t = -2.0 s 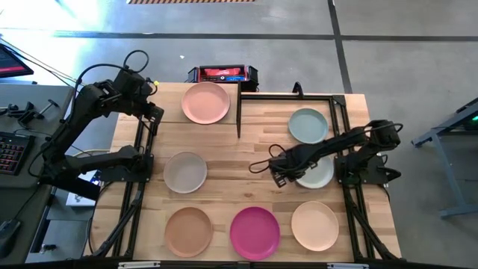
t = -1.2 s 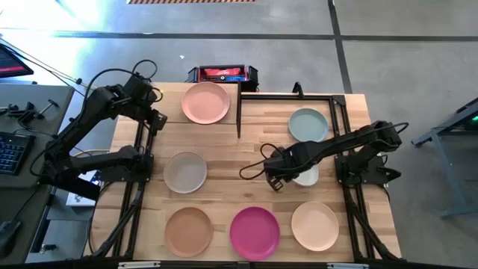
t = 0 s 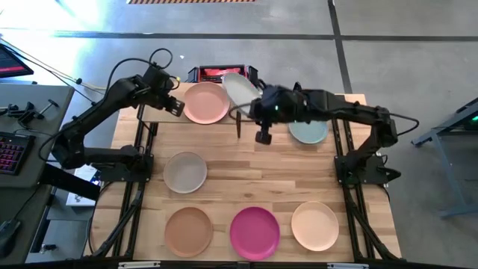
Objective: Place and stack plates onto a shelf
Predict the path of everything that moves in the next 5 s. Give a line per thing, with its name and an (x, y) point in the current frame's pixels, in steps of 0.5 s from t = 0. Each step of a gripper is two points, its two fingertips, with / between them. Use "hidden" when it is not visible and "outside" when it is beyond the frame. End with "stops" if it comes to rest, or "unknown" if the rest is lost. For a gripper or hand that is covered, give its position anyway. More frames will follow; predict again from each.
white plate: (242, 93) (236, 74) (236, 73) (231, 76) (225, 81) (216, 90) (209, 97) stops
robot's left gripper: (173, 103)/(176, 105) (177, 104)/(180, 106) (179, 102)/(182, 103) (184, 102)/(186, 103) (181, 94)/(184, 95) (174, 89)/(177, 90) (173, 89)/(176, 90) (173, 89)/(176, 90) (173, 89)/(176, 90) (168, 97)/(171, 98) (172, 111)/(175, 112)
robot's right gripper: (248, 116)/(248, 116) (244, 98)/(244, 98) (244, 96)/(244, 96) (243, 95)/(243, 95) (234, 105)/(234, 105) (229, 113)/(229, 113) (227, 114)/(227, 114) (226, 112)/(226, 112) (227, 110)/(225, 107) (233, 109)/(231, 106) (258, 120)/(258, 117)

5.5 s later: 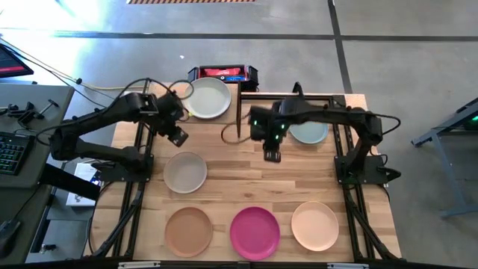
magenta plate: (255, 233) (255, 233) (255, 233) (255, 233) (255, 233) (255, 233) (255, 230) (254, 216) (252, 194) (247, 139) (247, 95)
robot's left gripper: (178, 136)/(180, 138) (189, 145)/(190, 147) (196, 151)/(198, 154) (197, 151)/(199, 154) (197, 150)/(199, 153) (197, 149)/(199, 152) (197, 149)/(199, 152) (197, 149)/(199, 152) (195, 129)/(197, 131) (186, 109)/(189, 111) (175, 98)/(178, 99)
robot's right gripper: (265, 153)/(265, 150) (261, 187)/(262, 184) (262, 203)/(262, 200) (265, 211)/(265, 207) (265, 211)/(266, 208) (264, 214)/(264, 211) (265, 213)/(265, 212) (265, 203)/(265, 203) (261, 173)/(261, 173) (258, 123)/(258, 123) (265, 74)/(265, 74)

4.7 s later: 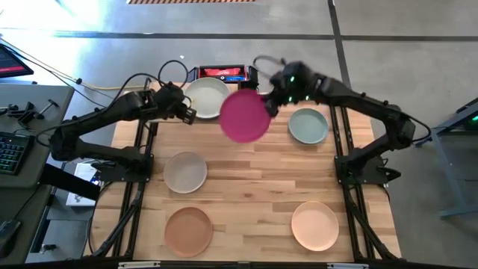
magenta plate: (245, 116) (249, 81) (251, 77) (251, 76) (243, 77) (225, 77) (220, 81) (216, 85) stops
robot's left gripper: (183, 105)/(186, 107) (170, 94)/(174, 95) (175, 98)/(178, 99) (184, 99)/(187, 100) (183, 99)/(187, 100) (178, 94)/(182, 94) (180, 94)/(183, 95) (188, 86)/(190, 89) (187, 86)/(190, 88) (193, 86)/(196, 87) (192, 84)/(192, 84)
robot's right gripper: (261, 100)/(261, 100) (268, 67)/(268, 67) (271, 61)/(271, 61) (271, 61)/(271, 61) (261, 65)/(261, 65) (245, 66)/(245, 66) (237, 77)/(237, 77) stops

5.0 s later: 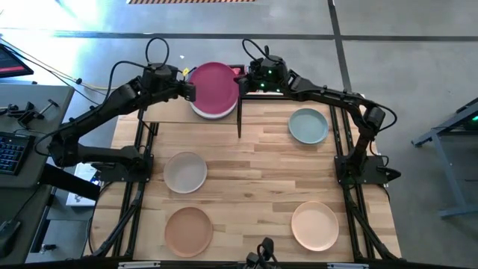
magenta plate: (214, 88) (214, 89) (214, 90) (214, 93) (214, 95) (214, 96) stops
robot's left gripper: (192, 84)/(192, 84) (193, 85)/(194, 85) (190, 83)/(190, 83) (194, 91)/(194, 91) (193, 92)/(193, 92) (192, 93)/(192, 93) (192, 94)/(196, 94) (190, 97)/(194, 97) (188, 100)/(192, 99) (187, 99)/(191, 99) (179, 102)/(183, 102)
robot's right gripper: (235, 79)/(235, 79) (232, 80)/(234, 79) (244, 64)/(246, 62) (247, 64)/(249, 62) (247, 67)/(250, 65) (247, 67)/(250, 65) (247, 68)/(250, 65) (247, 68)/(250, 66) (247, 69)/(250, 66) (248, 71)/(251, 68) (253, 91)/(255, 88)

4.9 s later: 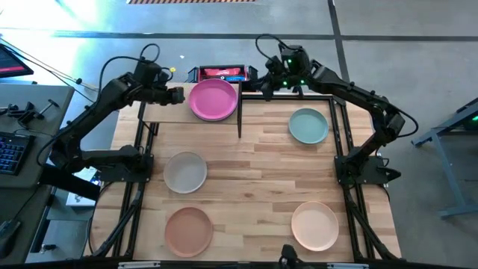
pale peach plate: (315, 226) (315, 226) (315, 226) (315, 226) (315, 226) (315, 226) (315, 226) (315, 226) (315, 226) (306, 232) (286, 208)
robot's left gripper: (180, 99)/(184, 99) (181, 118)/(184, 119) (185, 129)/(188, 132) (186, 140)/(189, 143) (186, 148)/(188, 152) (186, 153)/(188, 157) stops
robot's right gripper: (251, 87)/(253, 83) (273, 123)/(275, 120) (281, 159)/(282, 155) (287, 184)/(287, 178) (289, 204)/(288, 198) (288, 213)/(286, 207) (293, 217)/(290, 211) (301, 211)/(299, 205) (297, 213)/(295, 209) (297, 209)/(297, 209) (292, 194)/(292, 194)

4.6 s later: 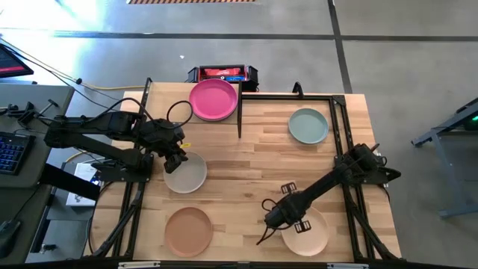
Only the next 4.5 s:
pale peach plate: (305, 231) (281, 203) (258, 177) (243, 162) (240, 161) (240, 161) (239, 161) (232, 156) (216, 137) (195, 107)
robot's left gripper: (186, 154)/(187, 159) (186, 154)/(187, 159) (195, 155)/(197, 159) (212, 151)/(215, 155) (217, 149)/(220, 153) (221, 150)/(223, 152) (222, 151)/(222, 152) (217, 149)/(217, 150) (196, 129)/(197, 130) (172, 102)/(173, 102)
robot's right gripper: (297, 207)/(297, 207) (290, 188)/(290, 188) (276, 160)/(276, 160) (264, 151)/(264, 151) (262, 150)/(262, 150) (261, 150)/(261, 150) (260, 154)/(260, 154) (255, 154)/(260, 150) (253, 140)/(258, 136) (257, 122)/(262, 118)

